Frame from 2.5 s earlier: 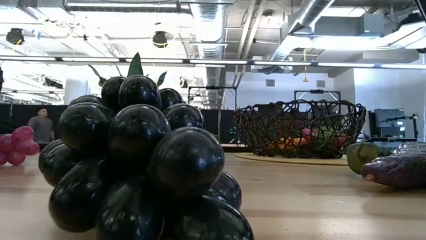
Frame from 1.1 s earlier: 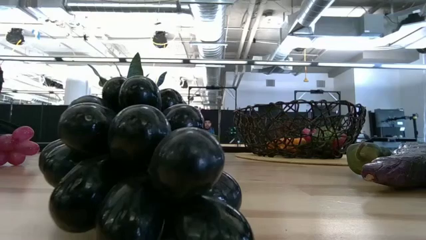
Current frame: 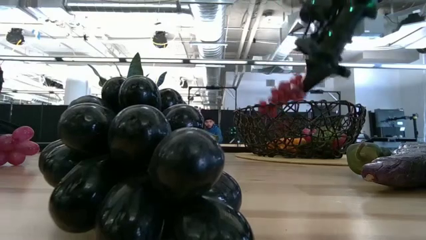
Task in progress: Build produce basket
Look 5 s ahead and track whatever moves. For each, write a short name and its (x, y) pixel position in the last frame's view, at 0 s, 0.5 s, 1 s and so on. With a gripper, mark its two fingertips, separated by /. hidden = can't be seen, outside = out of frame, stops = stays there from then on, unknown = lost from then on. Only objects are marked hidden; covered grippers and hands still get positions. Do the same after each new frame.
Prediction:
red grape bunch: (283, 96) (284, 119) (285, 134) stops
robot's right gripper: (303, 91)/(303, 91) (300, 123)/(300, 123) (298, 123)/(301, 124) (299, 77)/(306, 81) (294, 12)/(302, 30) outside/(296, 15) outside/(329, 30) (360, 76)/(332, 92) (395, 94)/(356, 105) (395, 95)/(355, 104) (389, 97)/(347, 104)

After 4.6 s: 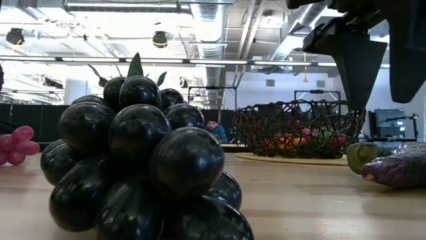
purple eggplant: (403, 169) (403, 169) (403, 169) (403, 169) (403, 169) (405, 169) (392, 144) (359, 81) (329, 14) (305, 38) (284, 85)
robot's right gripper: (401, 94)/(358, 103) (390, 109)/(350, 113) (413, 118)/(364, 123) (409, 118)/(361, 122) (414, 147)/(370, 144) outside/(380, 166) (388, 163)/(384, 163) (285, 26)/(284, 27) outside (271, 7)/(271, 7) (254, 80)/(255, 81)

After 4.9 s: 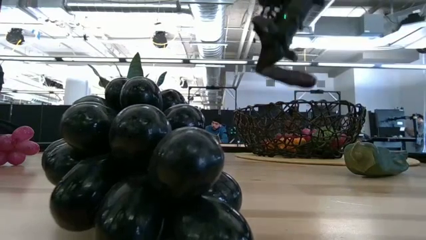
purple eggplant: (286, 75) (290, 117) (292, 123) (292, 124) (292, 126) (289, 132) (288, 135) stops
robot's left gripper: outside outside outside outside outside outside (138, 4)/outside (162, 73)/(165, 67) (159, 122)/(161, 119) (157, 143)/(156, 141) (177, 135)/(177, 135)
robot's right gripper: (257, 71)/(257, 71) (264, 111)/(265, 112) (267, 118)/(267, 118) (268, 119)/(269, 120) (266, 118)/(272, 121) (249, 69)/(256, 81) outside outside outside outside outside

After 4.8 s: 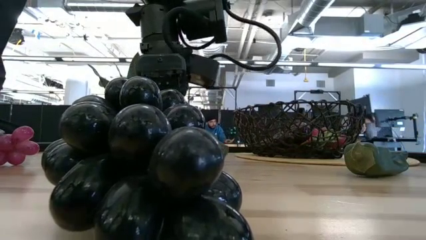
dark grape bunch with green leaf: (194, 147) (214, 82) hidden hidden hidden (223, 1) (225, 1) (227, 1) (220, 1) (220, 3) (226, 2)
robot's left gripper: (170, 144)/(170, 143) (214, 58)/(214, 58) outside outside outside outside outside outside outside stops

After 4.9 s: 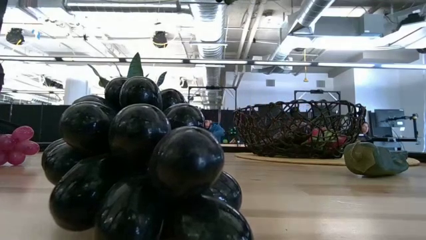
dark grape bunch with green leaf: (225, 0) (231, 8) (237, 16) (236, 0) hidden hidden hidden (212, 0) (214, 0) hidden hidden
robot's right gripper: outside outside outside outside outside outside outside outside/(225, 14) outside outside outside

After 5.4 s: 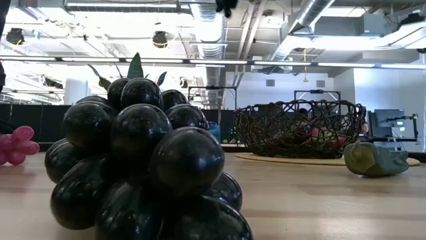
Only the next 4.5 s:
dark grape bunch with green leaf: (226, 2) (264, 6) (301, 8) (301, 28) (290, 70) (288, 101) (286, 120) (286, 123) stops
robot's right gripper: outside (285, 20)/(285, 20) (316, 11)/(316, 11) (317, 28)/(317, 28) (299, 73)/(299, 73) (295, 116)/(295, 116) (293, 108)/(297, 109) (285, 44)/(293, 56) outside/(405, 11) outside

